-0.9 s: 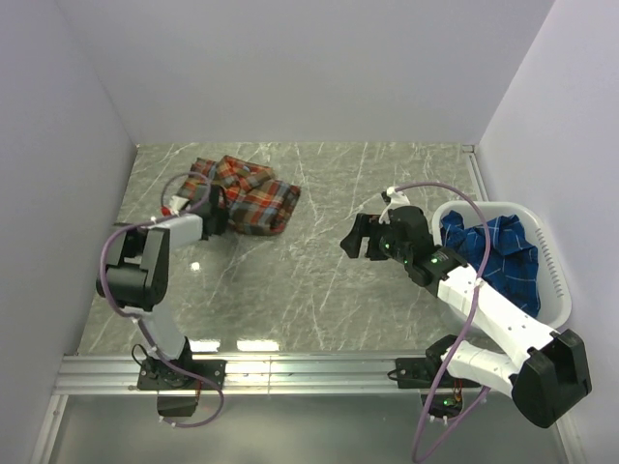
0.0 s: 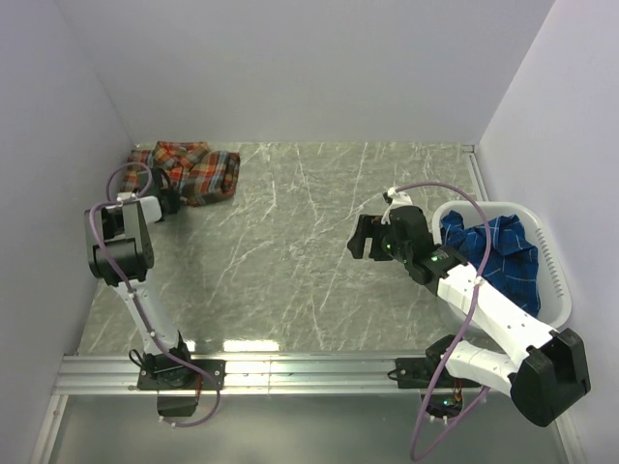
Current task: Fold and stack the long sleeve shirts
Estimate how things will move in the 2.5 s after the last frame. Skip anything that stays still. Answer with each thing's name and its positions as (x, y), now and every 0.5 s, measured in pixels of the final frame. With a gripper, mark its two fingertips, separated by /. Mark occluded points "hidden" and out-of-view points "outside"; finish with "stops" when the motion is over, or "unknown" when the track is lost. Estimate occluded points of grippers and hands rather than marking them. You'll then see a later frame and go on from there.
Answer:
robot's left gripper: (178, 200)/(178, 198) (184, 210)/(183, 182) (135, 182)/(159, 156) (81, 219)/(123, 201) (96, 263)/(129, 239) (100, 269)/(126, 242)
robot's right gripper: (349, 244)/(375, 244) (353, 241)/(380, 241) (394, 207)/(428, 216) (441, 203)/(477, 217) (446, 218)/(481, 231) (439, 221)/(474, 233)

